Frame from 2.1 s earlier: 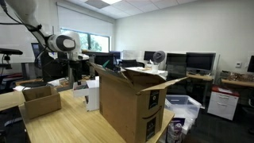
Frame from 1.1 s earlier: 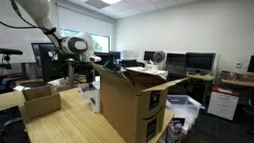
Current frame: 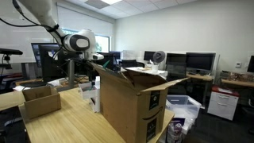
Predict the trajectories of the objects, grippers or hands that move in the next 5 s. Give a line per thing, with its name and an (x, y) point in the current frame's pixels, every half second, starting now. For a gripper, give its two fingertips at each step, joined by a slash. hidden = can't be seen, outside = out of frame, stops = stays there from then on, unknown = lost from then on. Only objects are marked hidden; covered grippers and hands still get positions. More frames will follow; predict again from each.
red flat object: hidden hidden hidden hidden hidden hidden (87, 91) (86, 90) (86, 90) (84, 88) (82, 86)
gripper: (93, 85)/(91, 81) (91, 86)/(89, 82) (89, 87)/(86, 83) (87, 89)/(84, 85) (89, 89)/(85, 86) (92, 89)/(87, 86) (92, 91)/(88, 88) (91, 91)/(89, 90) (90, 91)/(90, 91) (89, 87)/(89, 87) (86, 84)/(85, 84)

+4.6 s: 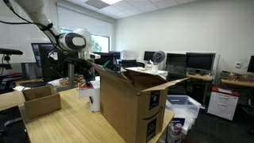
red flat object: (84, 88) (82, 86) (78, 86) (74, 87) (71, 86) (70, 85) (69, 83) (71, 81) (74, 79) (70, 78) (61, 78)
translucent plastic drawer: (86, 90) (83, 90) (79, 90) (74, 93) (73, 92) stops
small white drawer cabinet: (97, 96) (95, 95) (92, 96) (90, 97) stops
gripper: (89, 86)/(88, 86) (86, 84)/(85, 83) (81, 86)/(80, 86) (75, 88)/(75, 87) (71, 87)/(72, 86) (68, 86)/(68, 86) (68, 83)/(68, 83) (72, 81)/(72, 81) (75, 79)/(75, 79) (71, 78)/(71, 77) (64, 79)/(64, 78)

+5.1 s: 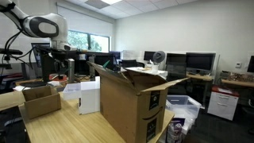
red flat object: (58, 78) (47, 80) (40, 85) (39, 88) (38, 90) (38, 92) hidden hidden hidden hidden hidden
gripper: (61, 79)/(61, 79) (51, 82)/(50, 81) (45, 86)/(44, 85) (44, 89)/(43, 88) (43, 91)/(42, 90) (43, 93)/(42, 92) (40, 98)/(39, 97) (35, 99)/(31, 97) (33, 97)/(27, 93) (45, 91)/(39, 86) (64, 87)/(58, 84)

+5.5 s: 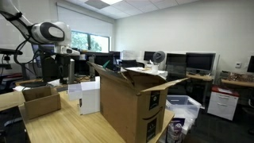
translucent plastic drawer: (76, 91) (76, 91) (76, 91) (76, 91) (76, 91) (76, 91) (76, 91) (81, 91) (86, 90) (89, 90) (90, 89)
small white drawer cabinet: (90, 97) (90, 97) (90, 97) (90, 97) (90, 97) (90, 97) (90, 97) (93, 97) (95, 97) stops
gripper: (64, 84)/(62, 83) (58, 84)/(59, 82) (52, 90)/(54, 87) (54, 94)/(55, 91) (52, 93)/(53, 93) (56, 91)/(56, 91) (57, 90)/(57, 90) (68, 91)/(68, 91) (78, 92)/(78, 92) (80, 88)/(80, 88) (81, 88)/(81, 88)

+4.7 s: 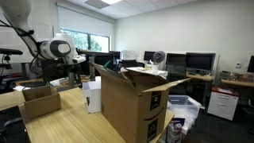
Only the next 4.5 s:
translucent plastic drawer: (90, 89) (90, 89) (92, 89) (95, 89) stops
gripper: (81, 88)/(81, 88) (81, 87)/(81, 87) (83, 87)/(83, 87) (86, 89)/(86, 89) (88, 88)/(88, 88) (81, 89)/(81, 88) (76, 85)/(72, 83) (79, 84)/(71, 82) (81, 81)/(73, 80) (81, 82)/(72, 80)

